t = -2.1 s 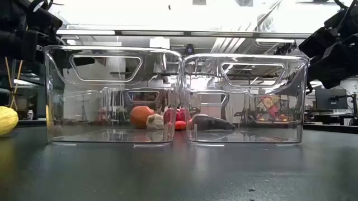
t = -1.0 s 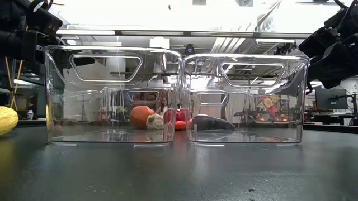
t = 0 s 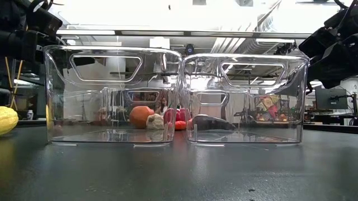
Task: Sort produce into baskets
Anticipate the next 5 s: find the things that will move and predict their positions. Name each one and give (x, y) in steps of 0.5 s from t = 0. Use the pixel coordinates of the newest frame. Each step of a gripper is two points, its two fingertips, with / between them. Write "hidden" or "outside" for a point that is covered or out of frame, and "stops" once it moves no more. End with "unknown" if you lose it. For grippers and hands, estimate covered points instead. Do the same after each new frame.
left gripper: (94, 61)/(92, 62) (94, 46)/(92, 48) (95, 38)/(95, 39) (100, 52)/(111, 51) (105, 67)/(128, 63) (116, 75)/(138, 71) (131, 79)/(144, 76) (146, 82)/(151, 81) (145, 93)/(151, 92) (150, 90)/(156, 90) (143, 105)/(151, 104)

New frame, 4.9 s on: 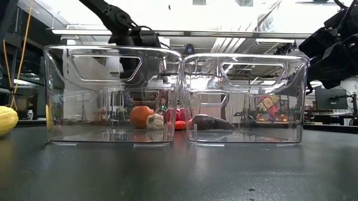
orange: (142, 117) (143, 117) (141, 117) (139, 109) (147, 71) (143, 51) (139, 35) (135, 38) (121, 110) (99, 110) (91, 109)
left gripper: (144, 103)/(151, 102) (141, 113)/(149, 111) (140, 120)/(147, 117) (138, 115)/(145, 112) (147, 70)/(151, 73) (147, 44)/(139, 55) (146, 23)/(129, 42) (140, 25)/(128, 45) (125, 32)/(139, 44) (145, 19)/(146, 45) (154, 18)/(148, 45)
right gripper: (281, 87)/(284, 88) (281, 87)/(284, 88) (281, 87)/(284, 88) (281, 87)/(284, 88) (281, 87)/(284, 88) (281, 87)/(284, 88) (281, 87)/(284, 88) (281, 87)/(284, 88) (281, 87)/(284, 88) (291, 36)/(274, 62) (259, 32)/(265, 59)

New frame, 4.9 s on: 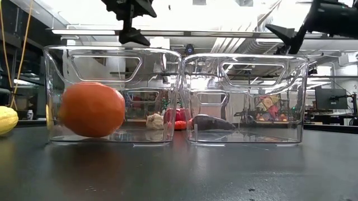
orange: (92, 109) (90, 109) (89, 109) (89, 109) (89, 109) (88, 109) (86, 109) stops
purple eggplant: (211, 123) (211, 123) (211, 123) (211, 123) (211, 123) (211, 123) (211, 123) (211, 123) (211, 107) (200, 76) (193, 46)
clear plastic bin: (112, 95) (112, 95) (112, 95) (112, 95) (112, 95) (111, 95) (108, 95) (105, 94) stops
left gripper: (156, 17)/(150, 45) (146, 21)/(139, 42) (124, 0)/(124, 15) (123, 0)/(123, 14) (123, 0)/(123, 14) (123, 0)/(123, 14) (123, 0)/(123, 14) (123, 0)/(123, 14) (125, 0)/(125, 11) (125, 0)/(125, 11) (119, 0)/(119, 18)
right gripper: (265, 26)/(268, 55) (232, 57)/(249, 77) (227, 76)/(265, 92) (231, 101)/(236, 101) (234, 117)/(220, 111) (234, 119)/(223, 120) (232, 123)/(223, 123) (230, 127)/(223, 125) (228, 113)/(221, 110) (218, 87)/(213, 86) (217, 60)/(210, 61)

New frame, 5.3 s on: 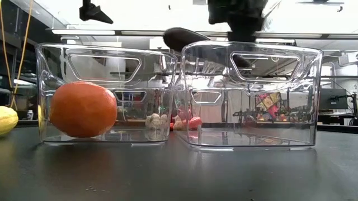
purple eggplant: (205, 49) (215, 56) (223, 121) (225, 123) stops
dark red apple: hidden hidden hidden hidden hidden hidden hidden (86, 8) (113, 51) (133, 101) (140, 114)
yellow corn cob: (6, 120) (6, 120) (6, 120) (6, 120) (6, 120) (14, 122) hidden hidden hidden hidden hidden
yellow lemon: hidden hidden hidden hidden hidden (4, 119) (10, 120) (19, 121) stops
left gripper: (112, 0)/(113, 23) (110, 0)/(111, 13) (76, 0)/(84, 9) outside outside outside outside (73, 0)/(84, 11) (111, 44)/(107, 57) (102, 34)/(102, 52) outside
right gripper: (233, 59)/(223, 61) (249, 67)/(238, 68) (204, 0)/(210, 24) (191, 1)/(202, 26) (190, 1)/(201, 28) (196, 5)/(205, 33) (199, 9)/(208, 36) (199, 9)/(208, 36) (199, 9)/(208, 36) (199, 9)/(208, 36) (205, 13)/(211, 38)

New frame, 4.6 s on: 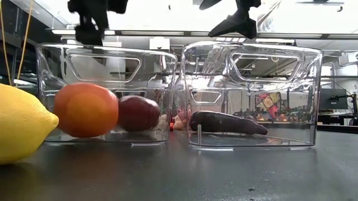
yellow corn cob: hidden hidden hidden hidden hidden hidden (29, 9) (122, 10) (218, 32) (215, 40) (228, 97)
left gripper: (100, 31)/(101, 50) outside (14, 81)/(34, 89) (4, 98)/(26, 103) (2, 114)/(24, 116) (3, 107)/(22, 108) (10, 39)/(26, 49) (111, 6)/(108, 22) (215, 31)/(193, 45) (216, 35)/(193, 48) (216, 21)/(192, 48)
right gripper: (199, 9)/(208, 36) (206, 15)/(212, 39) (206, 16)/(213, 40) (204, 17)/(213, 40) (203, 17)/(213, 41) (204, 17)/(213, 40) (211, 6)/(217, 27) (220, 0)/(224, 15) (223, 0)/(227, 12) stops

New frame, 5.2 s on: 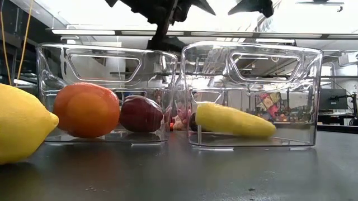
left gripper: (216, 15)/(191, 49) (154, 0)/(140, 6) (140, 0)/(128, 1) (141, 0)/(129, 1) (141, 0)/(130, 1) (141, 0)/(130, 1) (141, 0)/(129, 1) outside outside outside outside
right gripper: (224, 0)/(228, 14) (341, 0)/(335, 36) outside outside outside outside outside outside outside outside outside

